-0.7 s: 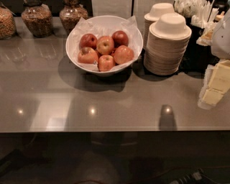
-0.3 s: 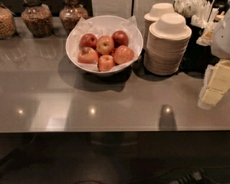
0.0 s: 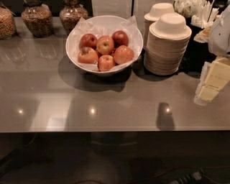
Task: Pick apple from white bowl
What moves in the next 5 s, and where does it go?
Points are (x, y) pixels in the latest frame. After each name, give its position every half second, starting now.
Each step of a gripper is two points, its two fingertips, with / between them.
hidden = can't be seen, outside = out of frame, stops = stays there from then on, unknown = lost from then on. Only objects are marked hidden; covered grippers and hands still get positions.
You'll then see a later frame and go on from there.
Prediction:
robot gripper with yellow fingers: (200, 103)/(195, 40) (182, 92)/(184, 31) (160, 78)/(166, 22) (141, 66)/(149, 15) (133, 61)/(142, 12) (126, 59)/(137, 12) (120, 56)/(132, 20) (118, 56)/(128, 29) (117, 60)/(127, 37) (118, 64)/(126, 43) (118, 65)/(126, 46)

